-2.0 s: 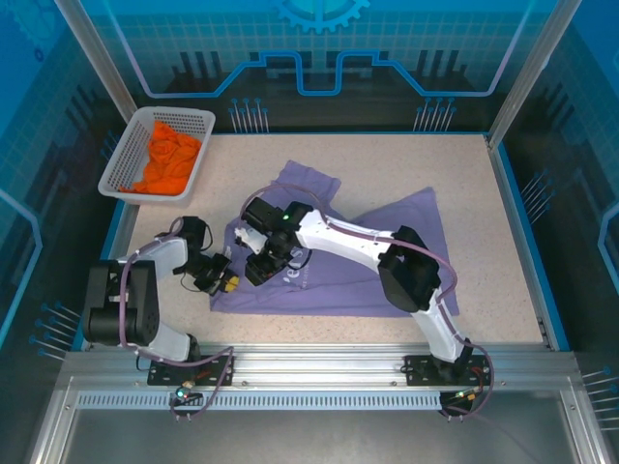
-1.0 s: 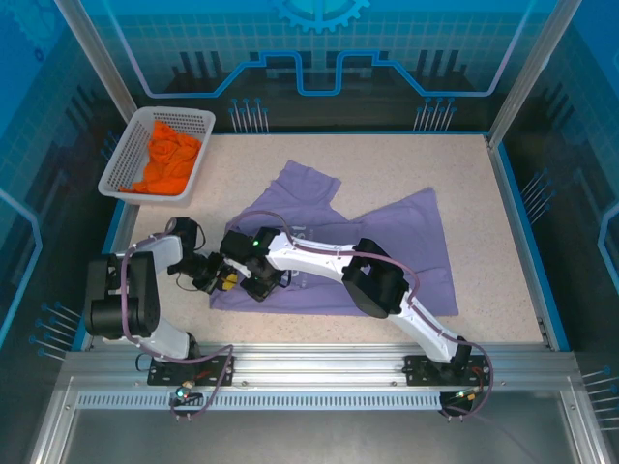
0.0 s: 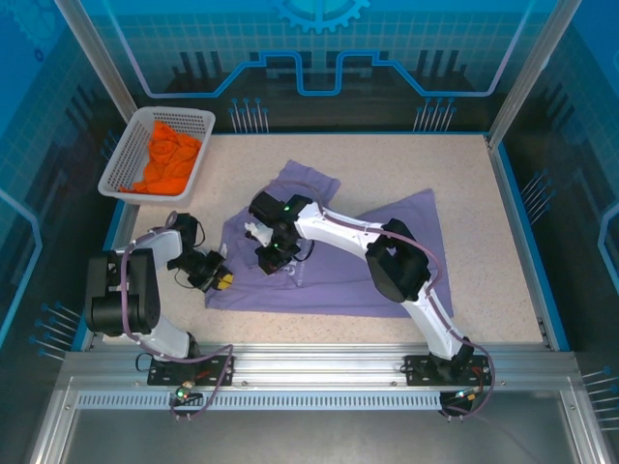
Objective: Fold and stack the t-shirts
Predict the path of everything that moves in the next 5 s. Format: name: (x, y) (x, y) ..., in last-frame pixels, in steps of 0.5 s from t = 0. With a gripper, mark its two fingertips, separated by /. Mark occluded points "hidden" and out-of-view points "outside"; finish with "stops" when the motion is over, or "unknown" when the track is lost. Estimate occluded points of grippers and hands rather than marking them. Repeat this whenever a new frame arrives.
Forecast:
purple t-shirt: (333, 254) (332, 254) (328, 255) (326, 255) (322, 258) (319, 263) stops
robot's left gripper: (228, 284)/(230, 282) (227, 284)/(229, 282) (214, 284)/(221, 277) (236, 270)/(245, 262) (229, 299)/(238, 292) (220, 311)/(231, 302) (241, 185)/(263, 170) (269, 163)/(287, 156) (276, 166)/(290, 163) (279, 170)/(292, 168) (279, 170)/(281, 170)
robot's right gripper: (268, 272)/(269, 271) (288, 257)/(290, 256) (327, 230)/(341, 231) (362, 276)/(377, 279) (378, 295)/(391, 300) (376, 300)/(390, 306) (389, 216)/(407, 226) (418, 189)/(434, 201) (412, 189)/(428, 200) (408, 191)/(423, 203) (408, 192)/(422, 203)

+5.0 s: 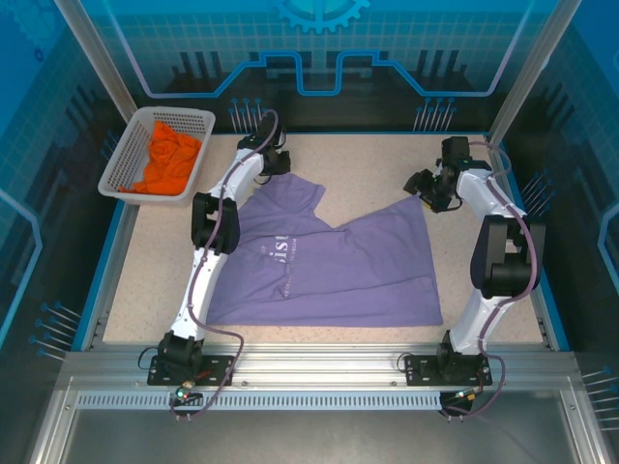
purple t-shirt: (319, 263) (319, 263) (319, 263) (318, 266) (319, 273) (319, 279) (320, 282) stops
robot's left gripper: (279, 170)/(281, 170) (284, 167)/(284, 167) (281, 172)/(281, 172) (274, 178)/(275, 178) (267, 189)/(267, 189) (233, 250)/(233, 250) (216, 284)/(216, 284) stops
robot's right gripper: (408, 192)/(422, 203) (414, 196)/(427, 206) (414, 186)/(425, 196) (411, 194)/(415, 197) (408, 198)/(408, 199) (409, 252)/(409, 252) (423, 276)/(426, 280) (425, 258)/(433, 270) (398, 232)/(413, 242) (366, 247)/(382, 250) (364, 254)/(379, 255)

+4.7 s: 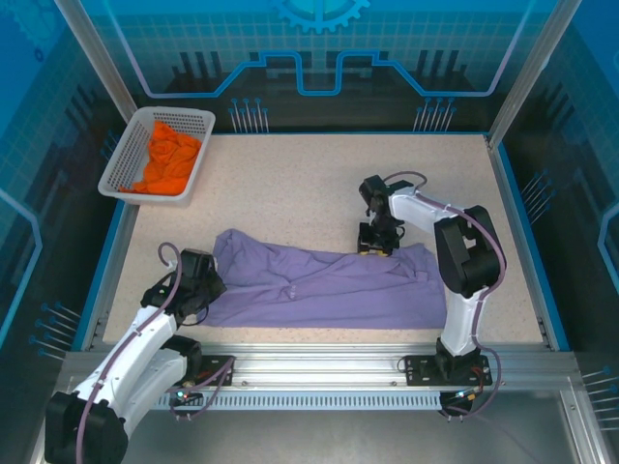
purple t-shirt: (322, 286) (322, 286) (322, 286) (322, 286) (322, 286) (322, 286) (322, 286) (322, 286) (322, 286) (325, 280) (325, 261)
robot's left gripper: (214, 286)/(214, 286) (214, 286)/(214, 286) (215, 287)/(215, 287) (216, 283)/(216, 283) (218, 281)/(218, 281) (218, 280)/(218, 280) (219, 280)/(219, 279) (219, 279)/(219, 279) (219, 279)/(219, 279) (224, 225)/(224, 225) (245, 153)/(245, 153)
robot's right gripper: (364, 253)/(377, 255) (363, 258)/(380, 259) (368, 271)/(380, 271) (372, 285)/(383, 286) (420, 265)/(430, 275) (424, 274)/(432, 285) (422, 266)/(428, 279) (423, 270)/(427, 279) (424, 277)/(424, 277) (431, 220)/(431, 220) (432, 179)/(432, 179)

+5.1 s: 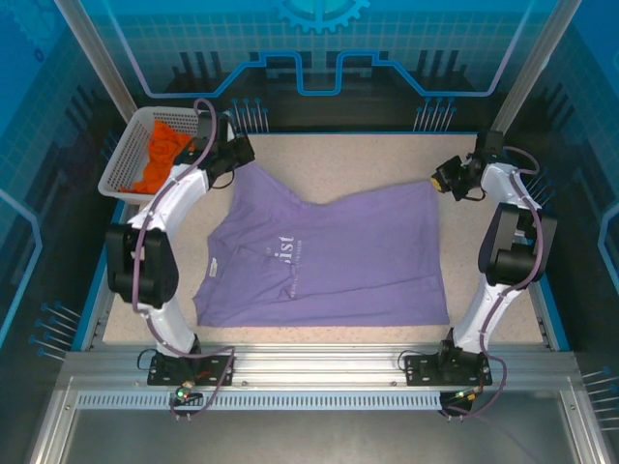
purple t-shirt: (325, 256) (326, 259) (326, 266) (326, 274) stops
robot's left gripper: (248, 150)/(248, 150) (256, 160)/(256, 160) (247, 196)/(247, 196) (233, 233)/(234, 233) (225, 239)/(225, 239) (221, 240)/(221, 240) (209, 242)/(222, 237) (216, 220)/(229, 213) (226, 224)/(241, 218) (231, 224)/(234, 223) (225, 222)/(225, 222)
robot's right gripper: (432, 182)/(432, 182) (434, 186)/(434, 186) (434, 204)/(434, 204) (444, 220)/(444, 220) (438, 238)/(438, 238) (439, 245)/(439, 245) (441, 256)/(447, 267) (421, 229)/(429, 239) (407, 231)/(415, 239) (409, 228)/(417, 235) (414, 226)/(422, 235)

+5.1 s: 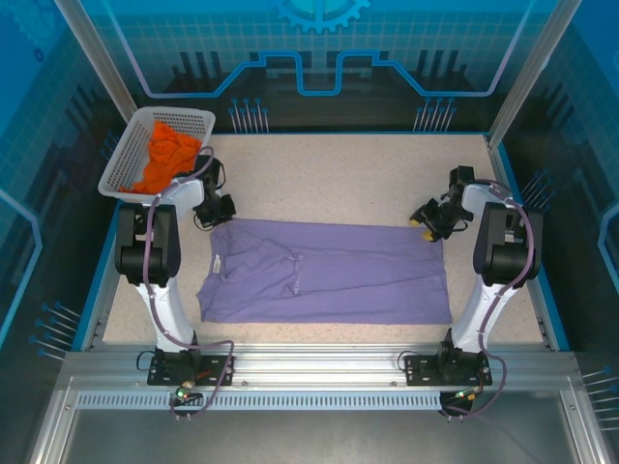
robot's left gripper: (224, 221)/(226, 221) (217, 196)/(231, 190) (246, 234)/(256, 228) (244, 240)/(254, 234) (243, 241)/(253, 235) (242, 241)/(252, 235) (241, 240)/(252, 234) (241, 240)/(252, 234) (241, 238)/(252, 232) (235, 223)/(251, 215) (248, 232)/(260, 225)
robot's right gripper: (413, 225)/(422, 235) (388, 194)/(400, 206) (270, 230)/(278, 231) (266, 237)/(274, 237) (267, 242)/(271, 242) (269, 248)/(271, 248) (274, 253)/(274, 253) (286, 270)/(287, 270) (290, 279)/(299, 276) (323, 248)/(335, 249) (396, 234)/(408, 241)

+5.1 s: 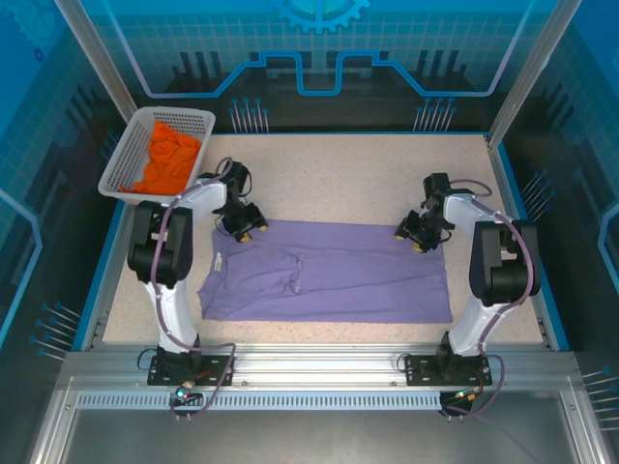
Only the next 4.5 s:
purple t-shirt: (328, 273) (336, 255) (336, 241) (333, 236) (332, 235) (334, 233) (332, 229) stops
robot's left gripper: (251, 238)/(262, 231) (281, 204)/(293, 198) (317, 169)/(326, 161) (320, 158)/(333, 144) (271, 179)/(286, 169) (279, 190)/(294, 182) (294, 175)/(311, 165) (275, 171)/(297, 158) (266, 264)/(283, 253) (285, 322)/(298, 313)
robot's right gripper: (399, 238)/(411, 246) (402, 249)/(414, 258) (384, 273)/(397, 282) (358, 264)/(372, 278) (371, 278)/(388, 290) (363, 294)/(381, 303) (322, 285)/(341, 294) (332, 282)/(352, 293) (370, 280)/(387, 291) (374, 302)/(385, 311)

